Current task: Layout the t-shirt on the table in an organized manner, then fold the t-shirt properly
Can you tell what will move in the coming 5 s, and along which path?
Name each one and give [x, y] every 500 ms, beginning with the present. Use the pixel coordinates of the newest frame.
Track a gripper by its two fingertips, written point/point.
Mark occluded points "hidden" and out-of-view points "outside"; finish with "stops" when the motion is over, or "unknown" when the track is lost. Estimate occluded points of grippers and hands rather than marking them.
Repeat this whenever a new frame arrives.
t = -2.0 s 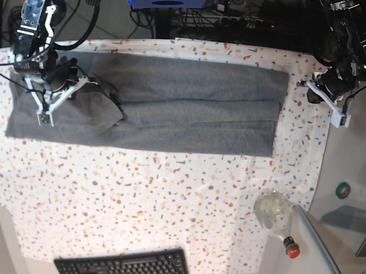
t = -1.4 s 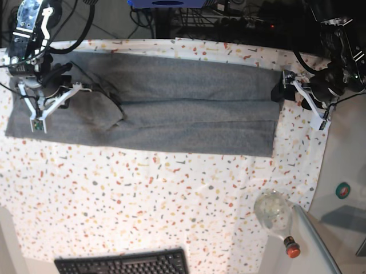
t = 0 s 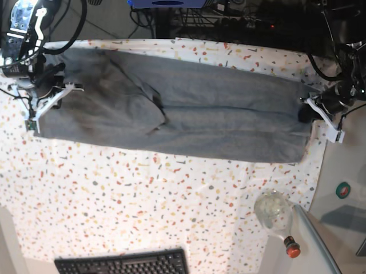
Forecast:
grey t-shirt: [170, 105] [150, 104] [142, 103] stops
robot's left gripper: [302, 121]/[300, 121] [225, 115]/[223, 114] [189, 107]/[187, 105] [184, 120]/[182, 119] [177, 112]/[175, 111] [177, 112]/[175, 110] [183, 115]/[167, 105] [190, 129]/[170, 116] [232, 130]/[232, 130] [187, 135]/[187, 135] [122, 146]/[122, 146]
robot's right gripper: [57, 110]/[57, 110] [57, 115]/[57, 115] [57, 114]/[57, 114] [57, 113]/[57, 113] [57, 113]/[57, 113] [57, 114]/[57, 114] [57, 113]/[57, 113] [57, 114]/[57, 114] [57, 117]/[57, 117] [57, 117]/[57, 116] [57, 122]/[56, 122]

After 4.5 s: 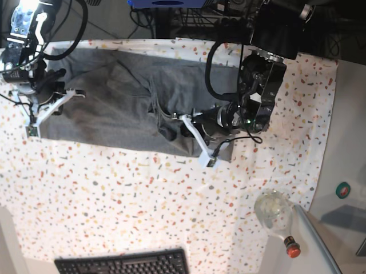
robot's left gripper: [187, 135]/[187, 135] [122, 146]/[122, 146] [304, 109]/[304, 109] [331, 84]/[331, 84] [303, 98]/[303, 98] [265, 93]/[265, 93] [260, 88]/[260, 88] [261, 94]/[261, 94] stops
robot's right gripper: [57, 117]/[57, 116] [57, 122]/[56, 122] [144, 123]/[144, 123] [212, 131]/[212, 131] [186, 132]/[186, 132] [158, 136]/[158, 136] [140, 153]/[139, 153] [200, 122]/[179, 131] [186, 126]/[164, 132] [155, 140]/[155, 140] [179, 139]/[160, 142]

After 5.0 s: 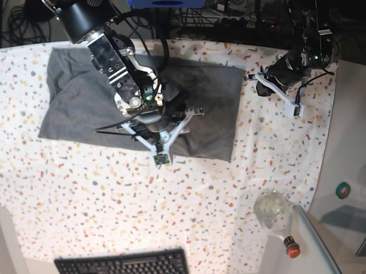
robot's left gripper: [261, 96]/[261, 96] [275, 95]/[275, 95] [275, 96]/[274, 96] [274, 92]/[274, 92] [275, 94]/[275, 94] [279, 100]/[279, 100] [348, 89]/[348, 89] [349, 84]/[349, 84] [348, 82]/[348, 82] [348, 77]/[348, 77] [348, 77]/[348, 77]
robot's right gripper: [179, 139]/[160, 142] [182, 126]/[181, 127] [155, 139]/[154, 139] [154, 152]/[153, 152] [161, 139]/[160, 139] [155, 150]/[155, 150] [173, 137]/[156, 136] [149, 141]/[125, 133] [154, 129]/[129, 121] [160, 118]/[157, 118] [159, 111]/[156, 111]

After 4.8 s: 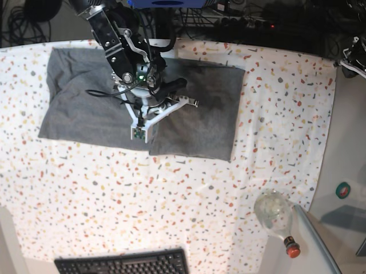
robot's left gripper: [348, 77]/[348, 77] [349, 78]/[349, 78] [349, 79]/[349, 79] [339, 85]/[339, 85] [240, 106]/[240, 106] [236, 118]/[236, 118] [314, 109]/[314, 109] [290, 96]/[290, 96] [256, 106]/[256, 106] [232, 100]/[232, 100] [225, 99]/[225, 99]
robot's right gripper: [162, 117]/[159, 116] [149, 109]/[147, 108] [149, 108]/[146, 107] [147, 135]/[131, 131] [155, 127]/[154, 127] [139, 134]/[138, 134] [62, 148]/[33, 137] [57, 119]/[34, 106] [69, 105]/[47, 99] [87, 113]/[66, 109] [65, 113]/[56, 112]

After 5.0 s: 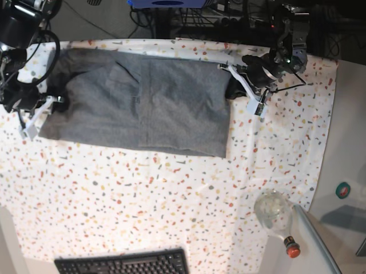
grey t-shirt: [138, 102] [133, 104] [133, 105] [133, 105] [141, 104] [148, 104] [156, 103] [159, 104] [162, 104] [165, 105] [166, 105]
robot's left gripper: [225, 99]/[225, 99] [212, 100]/[212, 100] [242, 104]/[242, 104] [240, 102]/[240, 102] [232, 102]/[232, 102] [208, 99]/[207, 99] [206, 99]/[205, 99] [207, 98]/[207, 98] [209, 97]/[209, 97] [209, 97]/[209, 97] [241, 74]/[241, 74]
robot's right gripper: [65, 113]/[56, 112] [62, 115]/[55, 113] [64, 115]/[44, 108] [84, 112]/[63, 108] [76, 109]/[74, 108] [75, 115]/[74, 115] [128, 113]/[126, 113] [131, 121]/[128, 121] [146, 113]/[144, 113] [158, 113]/[156, 113] [164, 120]/[154, 118]

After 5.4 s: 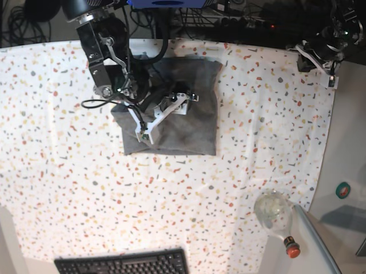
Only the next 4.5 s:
robot's left gripper: [304, 71]/[304, 71] [305, 72]/[305, 72] [305, 72]/[305, 72] [305, 75]/[304, 75] [304, 76]/[304, 76] [304, 76]/[304, 76] [299, 84]/[299, 84] [283, 87]/[283, 87] [269, 95]/[268, 95] [223, 118]/[192, 101]
robot's right gripper: [186, 111]/[162, 107] [208, 126]/[182, 125] [221, 153]/[194, 154] [161, 151]/[142, 150] [184, 131]/[184, 131] [209, 113]/[209, 113] [211, 85]/[211, 85] [170, 100]/[169, 100] [155, 118]/[154, 118] [95, 97]/[95, 96]

